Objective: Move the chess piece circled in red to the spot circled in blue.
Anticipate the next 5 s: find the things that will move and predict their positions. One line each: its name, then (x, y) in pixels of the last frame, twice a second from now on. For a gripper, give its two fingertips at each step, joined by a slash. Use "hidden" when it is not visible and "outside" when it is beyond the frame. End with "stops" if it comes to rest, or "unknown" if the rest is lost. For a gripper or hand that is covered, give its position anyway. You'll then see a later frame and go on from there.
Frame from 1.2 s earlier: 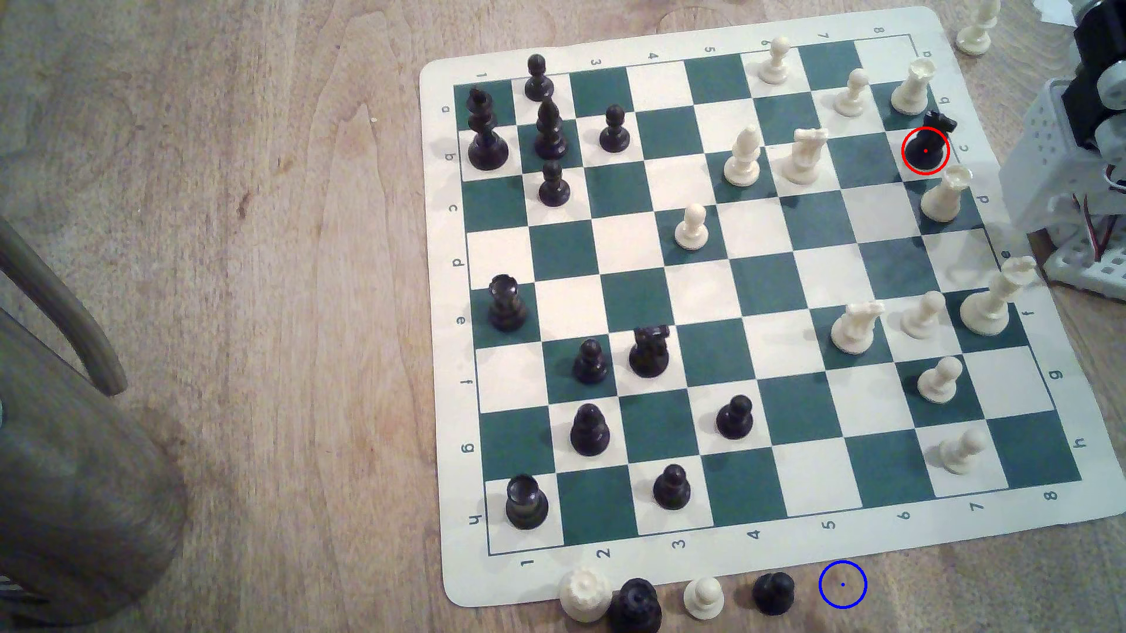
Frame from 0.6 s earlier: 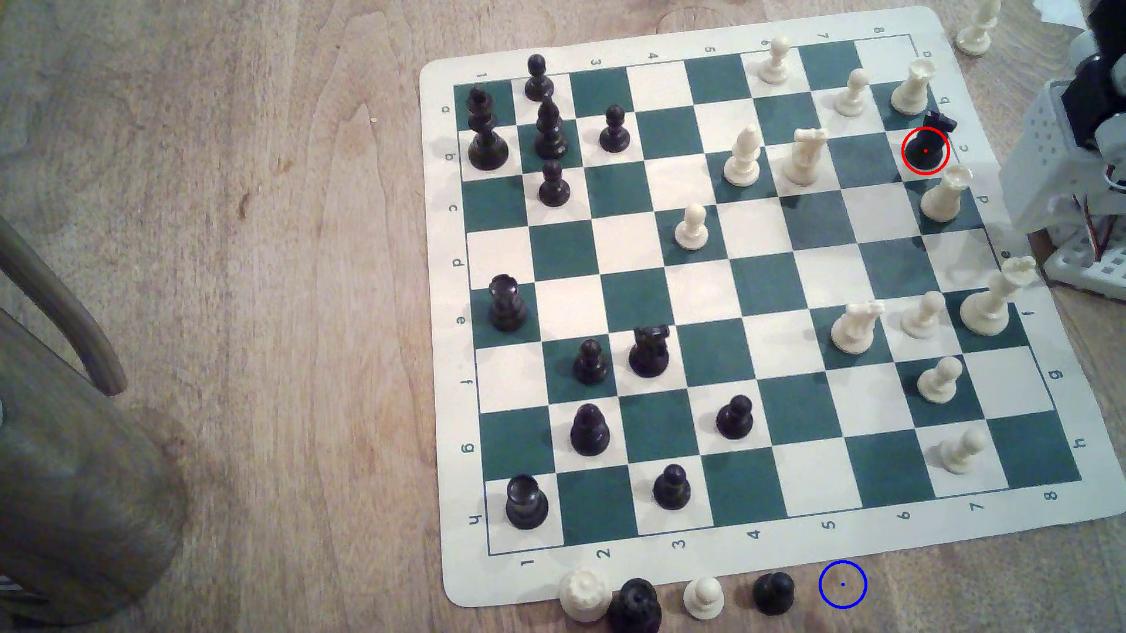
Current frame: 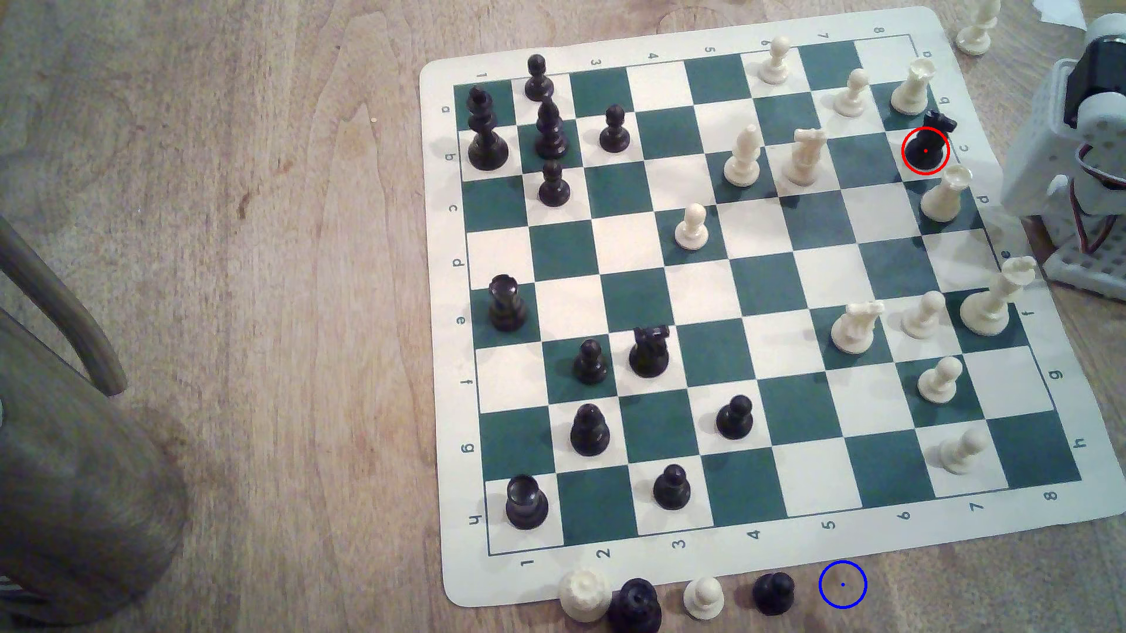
black chess knight: (929, 141) (929, 141) (929, 141) (929, 141) (929, 141) (929, 141) (929, 141) (929, 141) (929, 141) (922, 143) (888, 153)
gripper: outside outside outside (927, 46)/(920, 59) (931, 91)/(924, 108) (941, 109)/(933, 127) (933, 116)/(925, 133) (935, 129)/(928, 145) (926, 136)/(921, 148) (932, 139)/(927, 149) (902, 101)/(899, 114)

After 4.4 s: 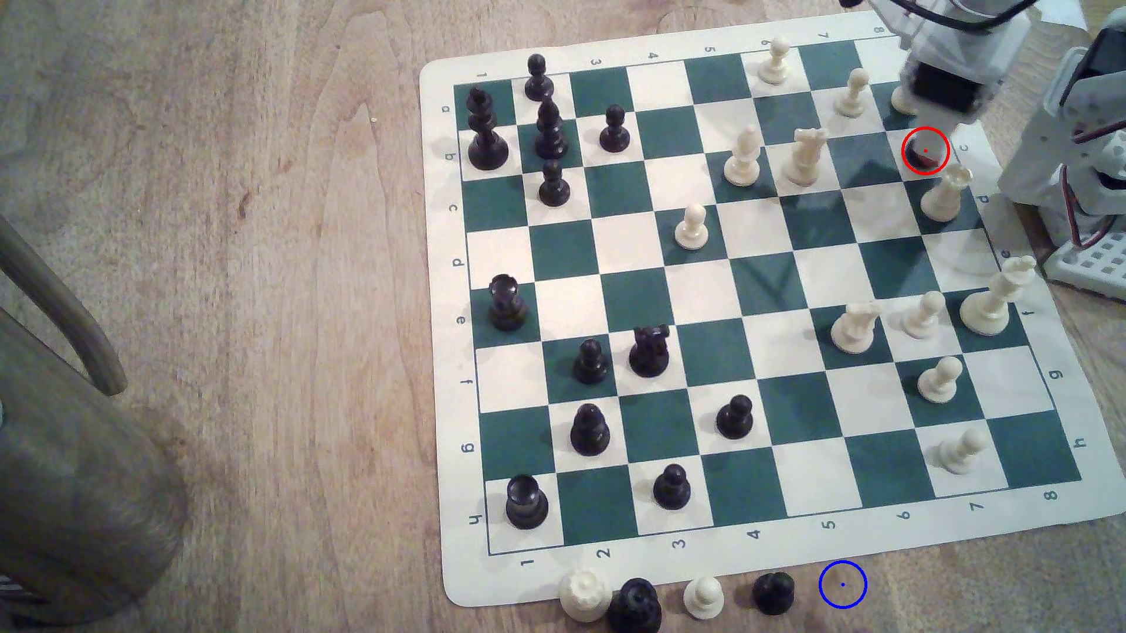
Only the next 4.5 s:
black chess knight: (929, 141) (895, 151) (860, 162) (859, 321) (857, 480) hidden hidden hidden hidden (844, 584)
gripper: (926, 136)/(922, 147) (913, 101)/(909, 113) (864, 147)/(865, 162) (849, 357)/(858, 373) (872, 473)/(884, 489) (862, 544)/(874, 560) (860, 550)/(872, 565) (863, 569)/(875, 585) (862, 568)/(890, 603) (821, 499)/(851, 544)

